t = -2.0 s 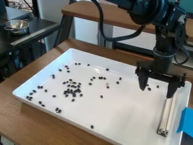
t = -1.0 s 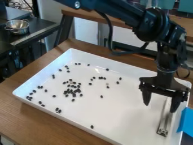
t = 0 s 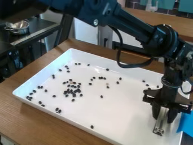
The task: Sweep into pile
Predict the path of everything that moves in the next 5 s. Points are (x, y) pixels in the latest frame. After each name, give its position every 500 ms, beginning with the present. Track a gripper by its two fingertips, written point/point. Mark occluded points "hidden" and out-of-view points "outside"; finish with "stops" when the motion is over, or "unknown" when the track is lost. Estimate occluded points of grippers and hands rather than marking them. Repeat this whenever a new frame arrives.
silver aluminium bar: (164, 113) (148, 111) (122, 104) (88, 96) (57, 91) (53, 86) (62, 80) (92, 96) (108, 107) (103, 110) (93, 108)
black beans: (74, 89) (74, 89) (74, 89) (72, 88) (66, 86) (63, 84) stops
black robot gripper: (156, 120)/(169, 123) (141, 117)/(153, 121) (115, 107)/(126, 112) (82, 99)/(92, 104) (52, 94)/(61, 99) (47, 88)/(57, 93) (55, 82)/(67, 88) (85, 99)/(97, 104) (100, 110)/(112, 115) (95, 112)/(107, 118) (86, 110)/(97, 116)

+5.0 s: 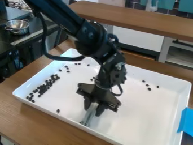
silver aluminium bar: (93, 108) (71, 97) (58, 91) (65, 86) (101, 97) (101, 108) (93, 113) (77, 107) (58, 100) (52, 93) (52, 85)
black beans: (62, 84) (62, 84) (61, 85) (60, 86) (60, 86) (60, 86) (60, 86) (60, 86) (59, 86) (58, 86) (57, 87)
white plastic tray: (108, 98) (108, 98) (107, 98) (107, 99) (106, 99) (106, 99) (106, 99) (106, 99) (106, 99) (106, 100) (105, 101)
black robot gripper: (86, 110)/(97, 116) (65, 99)/(75, 105) (52, 92)/(62, 99) (59, 87)/(70, 93) (94, 100)/(106, 104) (94, 110)/(106, 116) (86, 114)/(97, 120) (72, 107)/(82, 113) (53, 99)/(62, 106) (46, 93)/(56, 100) (45, 87)/(56, 93)

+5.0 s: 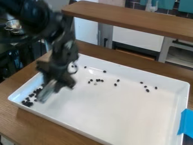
silver aluminium bar: (52, 85) (108, 78) (149, 87) (153, 95) (152, 98) (143, 96) (134, 94) (113, 87) (87, 81) (74, 77) (68, 72)
black beans: (57, 87) (57, 87) (57, 87) (57, 87) (57, 87) (57, 87) (56, 87) (54, 86) (51, 85) (49, 85) (49, 85)
black robot gripper: (45, 87)/(56, 93) (101, 81)/(112, 85) (141, 90)/(154, 95) (145, 98)/(158, 103) (144, 101)/(156, 106) (136, 99)/(147, 104) (128, 96)/(139, 101) (108, 90)/(117, 94) (81, 84)/(91, 87) (69, 79)/(79, 82) (62, 74)/(72, 77)

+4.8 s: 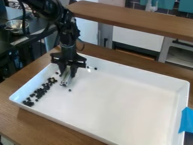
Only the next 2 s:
silver aluminium bar: (68, 73) (67, 71) (76, 74) (96, 80) (96, 79)
black robot gripper: (62, 75)/(72, 78) (62, 73)/(72, 76) (71, 75)/(82, 79) (90, 82)/(100, 86) (90, 81)/(100, 85)

